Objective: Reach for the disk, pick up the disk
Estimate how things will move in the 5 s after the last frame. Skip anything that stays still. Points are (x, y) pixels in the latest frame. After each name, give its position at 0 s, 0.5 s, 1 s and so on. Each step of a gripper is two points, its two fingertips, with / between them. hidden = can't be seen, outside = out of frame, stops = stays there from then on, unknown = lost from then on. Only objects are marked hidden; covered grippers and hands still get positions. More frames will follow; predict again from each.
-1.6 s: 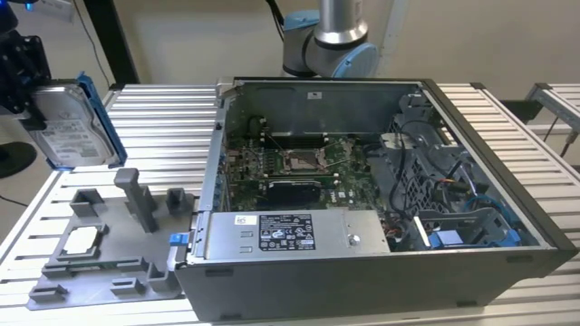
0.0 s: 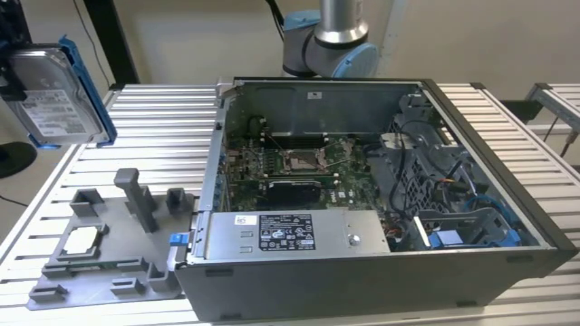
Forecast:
hard disk in blue caddy: (56, 95) (52, 87) (47, 78) (43, 70) (38, 62) (34, 58) (34, 57) (34, 57) (34, 57) (39, 57) (45, 57)
black robot gripper: (14, 99)/(22, 92) outside outside outside outside outside outside outside outside outside (5, 60)/(13, 55)

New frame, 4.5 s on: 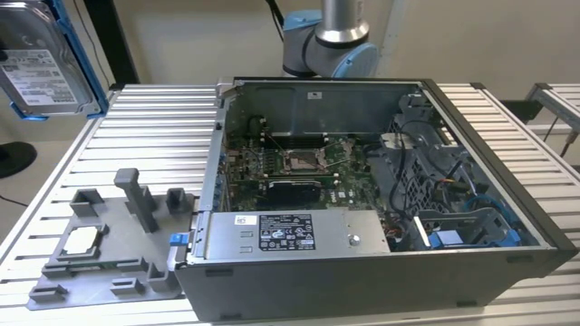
hard disk in blue caddy: (39, 57) (45, 57) (51, 57) (58, 57) (64, 57) (71, 57) (77, 57) (84, 57) (91, 57) (97, 57) (105, 57)
black robot gripper: outside (5, 60)/(13, 55) (9, 60)/(17, 55) (15, 60)/(23, 55) (22, 60)/(30, 55) (30, 60)/(38, 55) (37, 60)/(45, 55) (45, 60)/(53, 55) (53, 60)/(60, 55) (61, 60)/(68, 55) (69, 60)/(76, 55)

